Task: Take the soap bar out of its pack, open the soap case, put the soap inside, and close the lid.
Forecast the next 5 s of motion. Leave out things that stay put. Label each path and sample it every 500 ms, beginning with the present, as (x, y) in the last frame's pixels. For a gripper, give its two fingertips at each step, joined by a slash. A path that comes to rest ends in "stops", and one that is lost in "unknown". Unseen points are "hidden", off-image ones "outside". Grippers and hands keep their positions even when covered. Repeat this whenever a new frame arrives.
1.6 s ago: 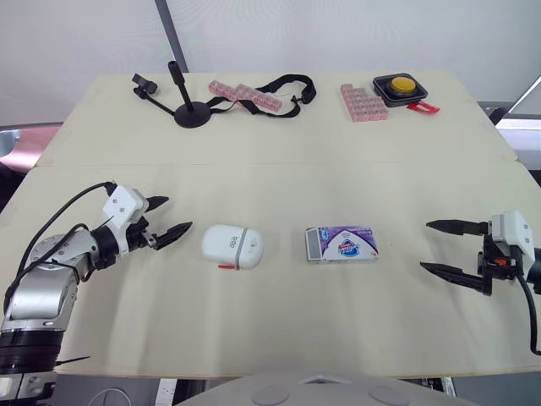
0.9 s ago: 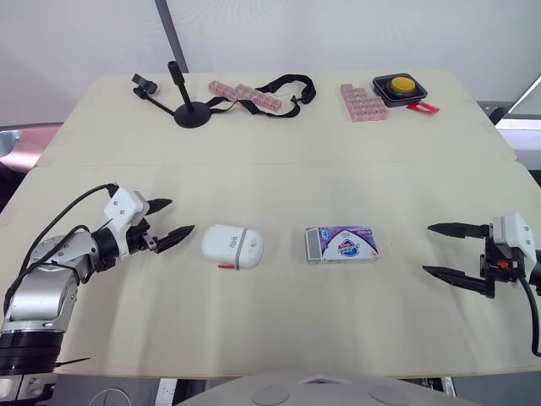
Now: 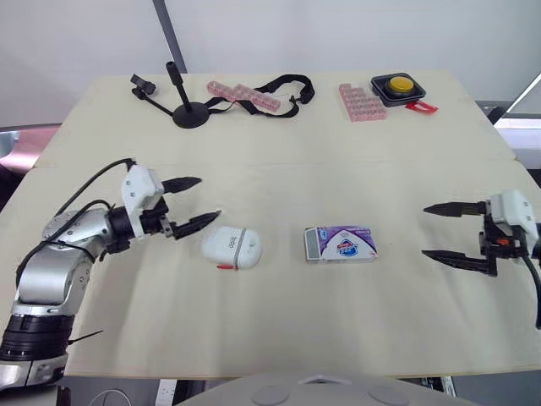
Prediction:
purple and white soap carton: (341, 244) (341, 244) (341, 244) (341, 244) (339, 244) (339, 244) (339, 244) (339, 244) (339, 243) (340, 240) (347, 233)
left gripper: (202, 179)/(221, 212) (210, 206)/(227, 245) (218, 233)/(234, 277) (227, 260)/(240, 310) (227, 261)/(239, 312) (229, 261)/(243, 312) (236, 257)/(252, 306) (244, 248)/(263, 296) (248, 245)/(268, 292) (248, 248)/(266, 297) (247, 253)/(265, 303)
right gripper: (423, 210)/(421, 251) (401, 213)/(403, 254) (379, 216)/(385, 256) (358, 219)/(367, 259) (356, 221)/(365, 260) (357, 222)/(365, 261) (357, 222)/(364, 260) (357, 223)/(362, 259) (357, 223)/(362, 258) (359, 218)/(365, 254) (366, 210)/(374, 246)

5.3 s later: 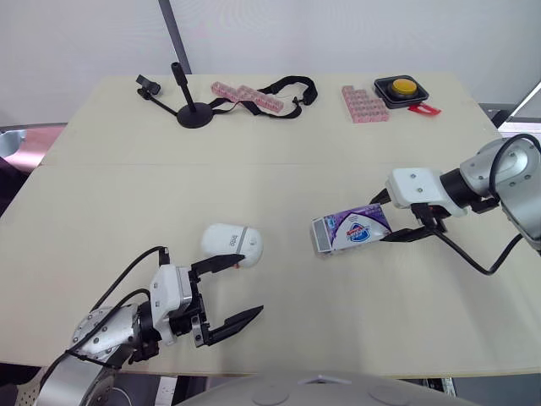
purple and white soap carton: (351, 228) (388, 205) (426, 183) (454, 180) (459, 189) (456, 192) stops
left gripper: (245, 256)/(264, 306) (247, 252)/(265, 302) (249, 249)/(267, 297) (246, 249)/(263, 296) (243, 250)/(260, 297) (236, 244)/(251, 289) (224, 233)/(236, 275) (219, 227)/(225, 267) (222, 227)/(218, 267) (229, 230)/(221, 271) (232, 227)/(227, 267)
right gripper: (369, 204)/(380, 240) (413, 193)/(408, 222) (457, 181)/(436, 204) (484, 190)/(453, 201) (487, 201)/(452, 205) (454, 208)/(429, 224) (402, 220)/(396, 256) (368, 227)/(373, 274) (362, 225)/(364, 271) (358, 229)/(363, 277) (360, 233)/(363, 280)

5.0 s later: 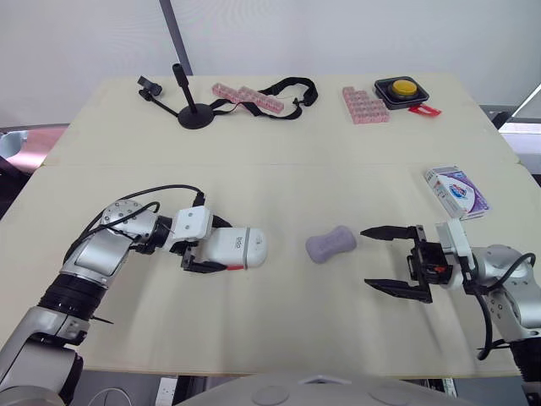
purple and white soap carton: (458, 194) (458, 194) (458, 194) (462, 195) (468, 199) (473, 202) (475, 203) (477, 205) (480, 208) stops
purple soap bar: (331, 244) (331, 244) (331, 244) (334, 245) (339, 247) (342, 248) (343, 248) (345, 249) stops
white soap case body: (228, 248) (230, 248) (239, 233) (259, 211) (275, 212) (280, 214) stops
white soap case lid: (257, 248) (259, 248) (268, 233) (290, 210) (307, 211) (313, 214) (315, 215) (320, 217) (358, 212) (420, 207) (443, 208)
left gripper: (232, 227)/(227, 267) (234, 227)/(230, 267) (242, 213)/(241, 253) (262, 189)/(264, 231) (279, 189)/(279, 232) (284, 192)/(284, 236) stops
right gripper: (360, 233)/(363, 280) (360, 233)/(363, 281) (357, 225)/(357, 266) (340, 208)/(333, 231) (319, 204)/(308, 214) (314, 206)/(299, 217) (316, 208)/(302, 216) (319, 211)/(308, 217) (356, 208)/(347, 211) (421, 204)/(409, 213) (446, 196)/(431, 213)

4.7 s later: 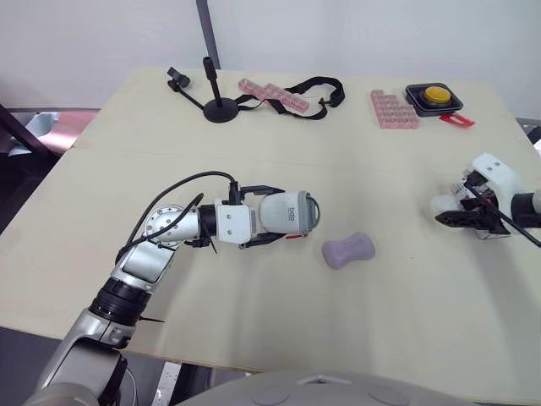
purple and white soap carton: (483, 210) (484, 210) (485, 210) (487, 211) (469, 201) stops
purple soap bar: (348, 250) (348, 250) (348, 250) (348, 250) (338, 246) stops
white soap case body: (285, 213) (283, 212) (280, 210) (278, 209) (263, 225) (259, 220) (257, 223) (256, 228) (236, 234) (229, 238) (229, 238)
white soap case lid: (445, 207) (441, 209) (437, 210) (433, 211) (416, 205) stops
grey ribbed soap tray: (293, 213) (291, 212) (288, 210) (286, 209) (272, 226) (267, 222) (268, 227) (280, 237) (284, 247) stops
left gripper: (286, 191)/(287, 233) (282, 191)/(286, 232) (278, 190)/(285, 231) (274, 189)/(284, 230) (264, 207)/(265, 245) (262, 202)/(257, 238) (259, 206)/(251, 241) (257, 209)/(247, 245) (238, 215)/(227, 251) (232, 219)/(222, 256) (233, 219)/(224, 257)
right gripper: (449, 203)/(434, 217) (444, 191)/(429, 210) (439, 180)/(423, 202) (434, 168)/(418, 195) (402, 235)/(402, 281) (387, 247)/(390, 295) (382, 242)/(383, 289) (380, 242)/(380, 287) (380, 241)/(380, 285) (381, 236)/(381, 280) (381, 240)/(382, 286)

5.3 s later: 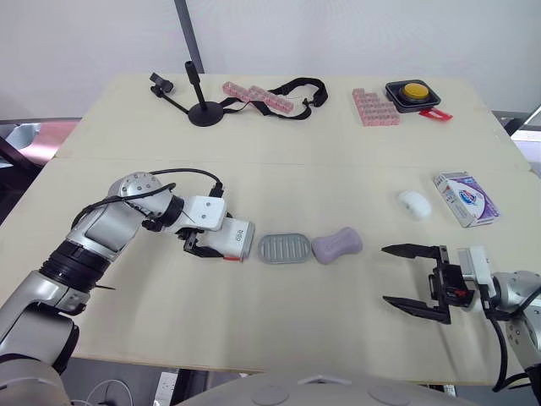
purple and white soap carton: (467, 200) (465, 198) (462, 197) (459, 196) stops
purple soap bar: (337, 246) (336, 246) (334, 245) (332, 244) (330, 244) (330, 244) (326, 244) (303, 241) (281, 241) (277, 245) (276, 250)
white soap case lid: (415, 205) (413, 204) (411, 203) (409, 202) hidden hidden hidden hidden (403, 203) stops
left gripper: (233, 217)/(224, 255) (225, 226)/(222, 267) (217, 235)/(220, 279) (212, 248)/(221, 294) (219, 277)/(233, 325) (226, 275)/(240, 324) (230, 271)/(245, 321) (228, 267)/(243, 313) (226, 267)/(241, 314) (219, 277)/(234, 323) (215, 263)/(231, 308)
right gripper: (381, 249)/(382, 297) (372, 241)/(376, 288) (364, 232)/(369, 279) (351, 225)/(360, 270) (323, 219)/(336, 260) (319, 229)/(331, 261) (315, 234)/(323, 258) (293, 229)/(299, 255) (272, 229)/(275, 254) (269, 231)/(273, 258) (277, 226)/(283, 267)

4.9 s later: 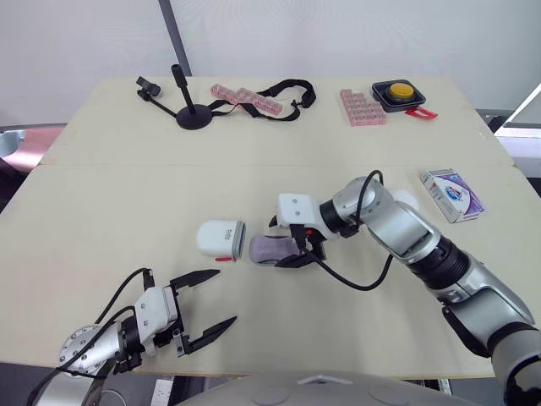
purple and white soap carton: (453, 195) (462, 200) (463, 202) (465, 203) stops
purple soap bar: (275, 250) (281, 250) (281, 250) (281, 250) (281, 250) (281, 250) (281, 250) (281, 250) (281, 250) (297, 246) (313, 242)
white soap case body: (221, 239) (227, 238) (227, 239) (227, 240) (227, 239) (228, 237) (228, 237) (231, 239) (232, 241) (233, 241) (240, 241)
white soap case lid: (403, 203) (410, 206) (411, 207) (412, 208) stops
grey ribbed soap tray: (276, 250) (281, 251) (282, 252) (282, 252) (282, 252) (282, 252) (282, 252) (282, 252) (282, 252) (297, 249) (313, 246)
left gripper: (221, 271)/(237, 316) (194, 231)/(207, 273) (210, 226)/(214, 267) (227, 221)/(221, 261) (231, 219)/(224, 258) (232, 218)/(226, 256) (233, 217)/(227, 255) (235, 220)/(229, 258) (236, 222)/(229, 260) (238, 221)/(231, 260) (245, 221)/(238, 259)
right gripper: (269, 226)/(275, 266) (311, 228)/(317, 272) (321, 227)/(324, 272) (330, 227)/(332, 271) (331, 226)/(332, 270) (329, 225)/(330, 268) (319, 221)/(319, 264) (278, 228)/(278, 270) (280, 231)/(278, 269) (295, 231)/(294, 264) (312, 231)/(310, 260)

